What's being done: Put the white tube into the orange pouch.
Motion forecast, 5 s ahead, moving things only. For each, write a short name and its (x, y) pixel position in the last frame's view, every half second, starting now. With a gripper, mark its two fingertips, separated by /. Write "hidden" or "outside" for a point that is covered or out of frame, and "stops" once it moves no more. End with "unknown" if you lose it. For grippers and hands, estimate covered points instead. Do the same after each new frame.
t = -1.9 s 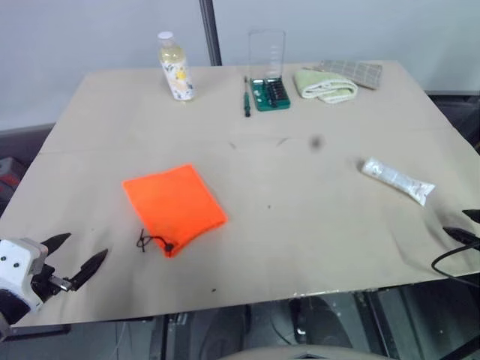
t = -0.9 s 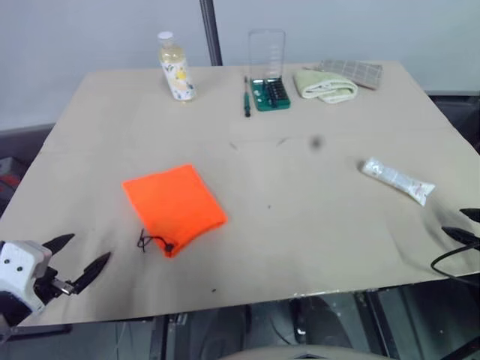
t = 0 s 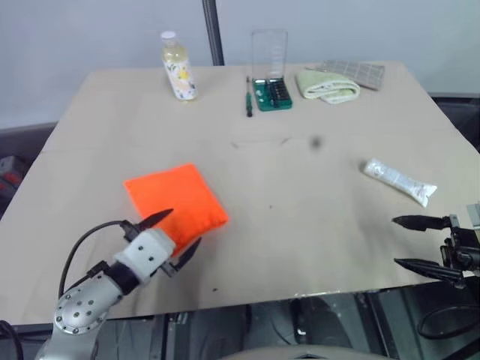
orange drawstring pouch: (175, 206) (175, 206) (179, 204) (179, 203) (178, 202) (179, 202) (179, 201) (179, 200) (183, 196) (187, 195) (188, 194)
white tube: (398, 181) (398, 181) (398, 181) (398, 181) (398, 181) (398, 181) (398, 181) (398, 181) (398, 180) (398, 179) (360, 188)
left gripper: (173, 209)/(202, 237) (177, 205)/(199, 232) (188, 200)/(212, 225) (183, 198)/(208, 223) (165, 202)/(194, 224) (157, 206)/(185, 223) (166, 207)/(183, 220) (175, 208)/(181, 218) (190, 192)/(192, 200) (200, 178)/(203, 185) (204, 177)/(207, 182)
right gripper: (391, 220)/(394, 259) (391, 219)/(393, 259) (391, 218)/(393, 256) (391, 217)/(392, 256) (388, 215)/(388, 254) (385, 212)/(385, 251) (386, 209)/(385, 247) (387, 205)/(385, 242) (398, 186)/(387, 216) (409, 179)/(390, 198) (368, 190)/(355, 202)

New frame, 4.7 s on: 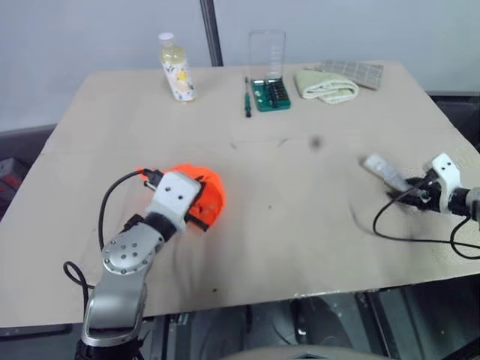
orange drawstring pouch: (187, 194) (189, 194) (191, 192) (199, 188) (209, 188) (214, 194) (220, 183) (225, 178) (235, 181) stops
white tube: (395, 178) (336, 195) (282, 210) (251, 218) (250, 203) (240, 199) (232, 181) (234, 173) (248, 173) stops
left gripper: (203, 176)/(205, 182) (204, 177)/(208, 182) (208, 176)/(212, 181) (220, 170)/(224, 178) (231, 185)/(235, 192) (246, 193)/(250, 197) (255, 202)/(258, 205) (254, 201)/(257, 203) (251, 180)/(255, 182) (253, 176)/(257, 178) (253, 173)/(256, 176)
right gripper: (402, 181)/(386, 193) (346, 195)/(335, 208) (294, 210)/(286, 222) (265, 217)/(258, 230) (260, 204)/(255, 214) (253, 198)/(249, 209) (242, 182)/(238, 191) (245, 175)/(240, 185) (274, 177)/(260, 198) (255, 206)/(240, 227) (241, 204)/(233, 216)

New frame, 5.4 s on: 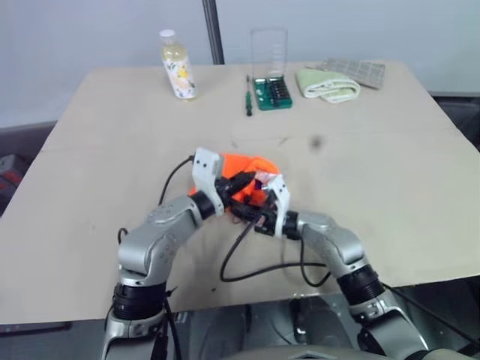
orange drawstring pouch: (237, 181) (240, 179) (247, 166) (291, 159) (311, 189) (314, 196) (313, 198) (313, 200) (311, 201) (311, 202) (307, 202)
white tube: (250, 174) (250, 174) (258, 162) (294, 155) (317, 184) (321, 189) (321, 190) (320, 191) (319, 193) (319, 193) (310, 200)
left gripper: (253, 171)/(256, 173) (240, 164)/(258, 171) (225, 147)/(243, 154) (252, 107)/(272, 116) (279, 86)/(299, 105) (297, 113)/(312, 138) (313, 131)/(326, 154) (329, 148)/(340, 171) (334, 157)/(341, 167) (331, 167)/(335, 172) (338, 178)/(341, 183)
right gripper: (230, 202)/(228, 208) (251, 211)/(249, 214) (291, 152)/(289, 157) (275, 73)/(272, 79) (308, 165)/(308, 169) (330, 181)/(332, 185) (329, 181)/(332, 186) (329, 181)/(331, 186) (326, 184)/(329, 189) (325, 185)/(328, 191) (318, 164)/(320, 170)

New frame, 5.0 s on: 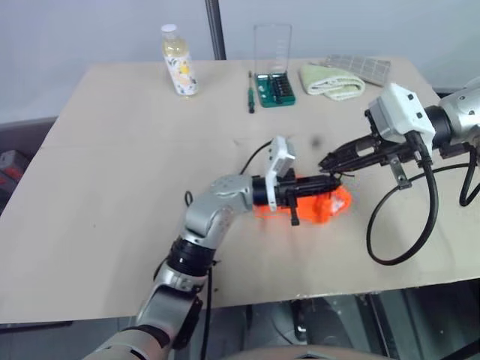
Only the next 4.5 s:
orange drawstring pouch: (307, 202) (301, 196) (301, 195) (302, 195) (303, 194) (304, 193) (303, 193) (302, 190) (298, 187) (289, 179)
white tube: (310, 200) (301, 194) (302, 193) (304, 192) (305, 192) (305, 191) (305, 190) (303, 188) (299, 185) (291, 178)
left gripper: (338, 178)/(341, 183) (319, 158)/(321, 162) (318, 149)/(322, 165) (321, 143)/(329, 171) (328, 135)/(335, 172) (327, 140)/(330, 157) (327, 143)/(331, 156) (326, 150)/(332, 162) (325, 171)/(328, 182) (316, 167)/(319, 176)
right gripper: (318, 164)/(320, 170) (315, 152)/(317, 158) (315, 149)/(317, 156) (316, 148)/(317, 154) (315, 146)/(317, 153) (314, 148)/(317, 155) (315, 142)/(317, 149) (315, 128)/(317, 135) (319, 99)/(320, 105) (321, 86)/(323, 92)

